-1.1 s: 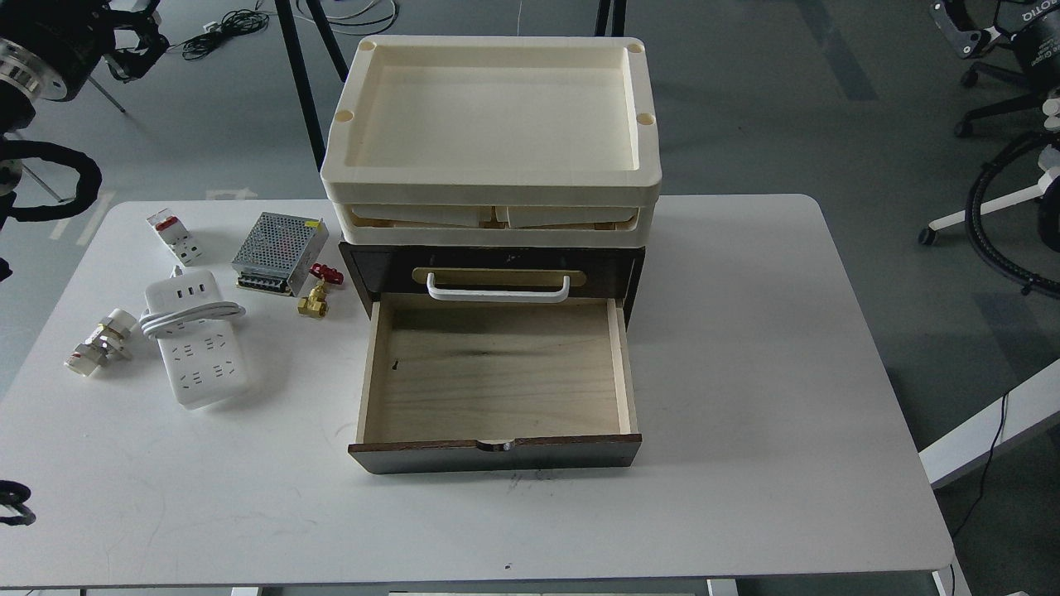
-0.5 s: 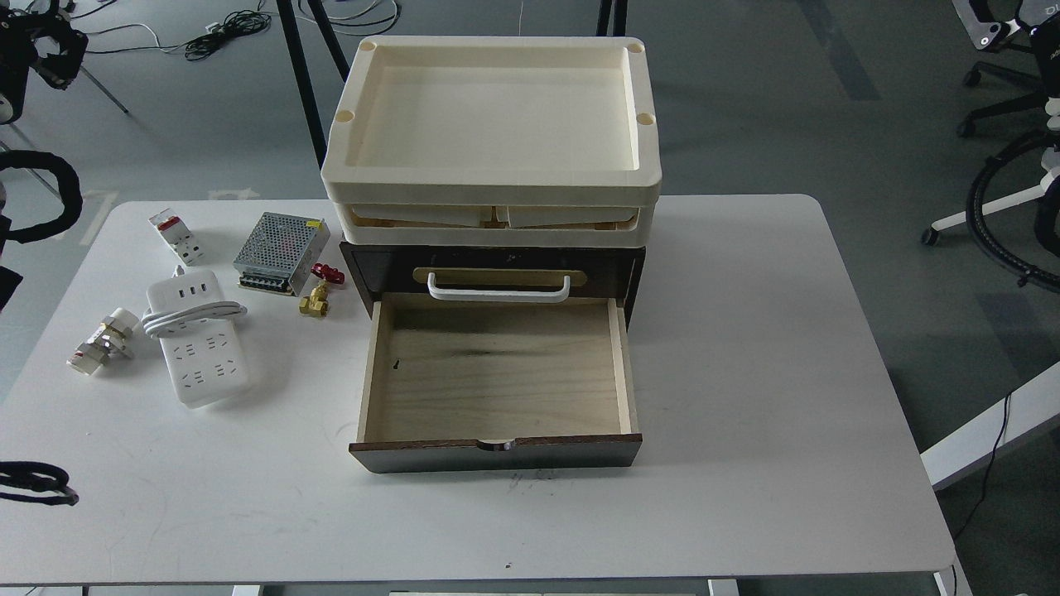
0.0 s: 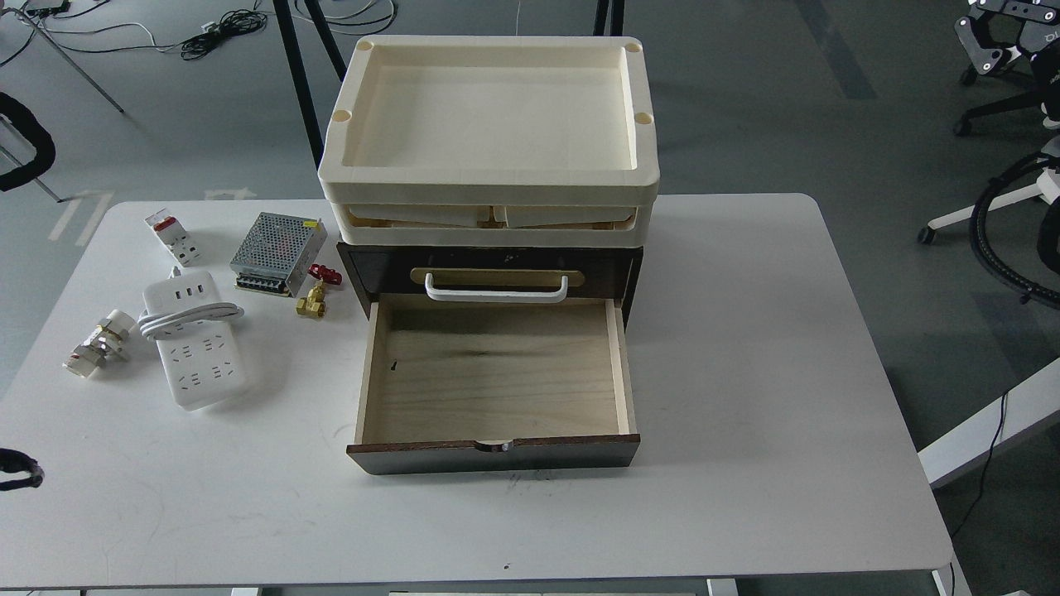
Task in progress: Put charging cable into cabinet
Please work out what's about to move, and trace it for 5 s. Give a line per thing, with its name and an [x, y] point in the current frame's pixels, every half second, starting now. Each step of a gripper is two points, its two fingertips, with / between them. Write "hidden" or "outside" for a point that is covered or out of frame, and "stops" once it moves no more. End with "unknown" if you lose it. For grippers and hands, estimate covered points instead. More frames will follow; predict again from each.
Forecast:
white power strip with coiled cable: [195, 339] [195, 339] [195, 339] [195, 339] [195, 339] [195, 339] [195, 339] [196, 339] [197, 338] [210, 328] [170, 278]
robot's left gripper: outside outside [157, 57]/[104, 50] [207, 275]/[150, 231] [235, 308]/[188, 268] [207, 312]/[164, 273] [208, 307]/[169, 272] [205, 318]/[170, 288] [187, 310]/[173, 298] [183, 296]/[183, 296] [134, 248]/[134, 248]
robot's right gripper: outside outside outside outside/[1015, 35] outside/[1015, 41] outside/[1012, 50] outside/[1008, 64] outside/[1007, 67] outside/[1007, 73] outside/[1003, 85] outside/[1004, 87]

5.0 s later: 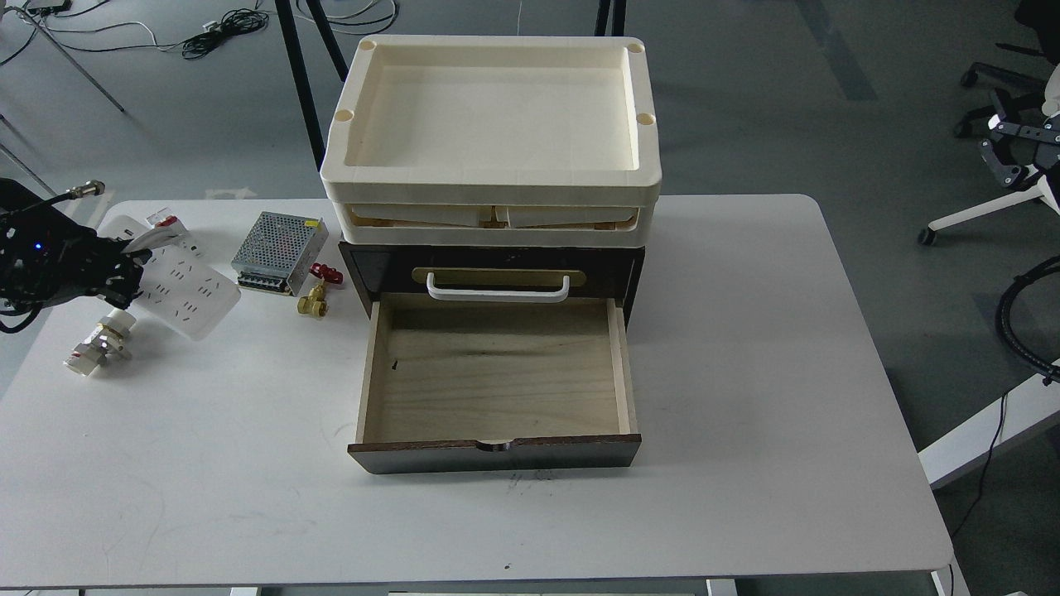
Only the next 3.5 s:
white power strip with coiled cable: [169, 276] [180, 313] [365, 367] [474, 343] [454, 356] [477, 364] [505, 373] [534, 385]
robot's left gripper: [132, 245]/[132, 245] [134, 274]/[134, 274] [333, 331]/[333, 331] [436, 323]/[436, 323] [414, 339]/[414, 339] [421, 340]/[421, 340] [423, 344]/[415, 349] [435, 333]/[421, 343]
robot's right gripper: outside/[1004, 87] outside/[1013, 81] outside/[1022, 84] outside/[1029, 98] outside/[1028, 96] outside/[1033, 98] outside/[1031, 104] outside/[1029, 115]

